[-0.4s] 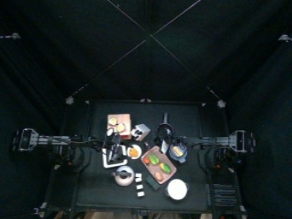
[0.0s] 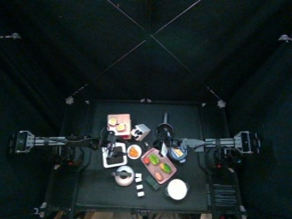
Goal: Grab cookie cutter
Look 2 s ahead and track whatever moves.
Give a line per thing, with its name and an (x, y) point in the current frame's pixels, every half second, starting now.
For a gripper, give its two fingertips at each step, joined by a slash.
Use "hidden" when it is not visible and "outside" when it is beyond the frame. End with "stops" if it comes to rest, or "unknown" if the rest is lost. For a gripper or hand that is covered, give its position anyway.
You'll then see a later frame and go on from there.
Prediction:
slotted metal spatula: (164, 147) (158, 147) (155, 147) (153, 145) (151, 145)
left gripper: (127, 154)/(123, 155) (117, 139)/(114, 150) stops
right gripper: (155, 147)/(154, 142) (151, 144)/(150, 133) (145, 143)/(144, 133) (143, 142)/(140, 132) (142, 143)/(139, 133)

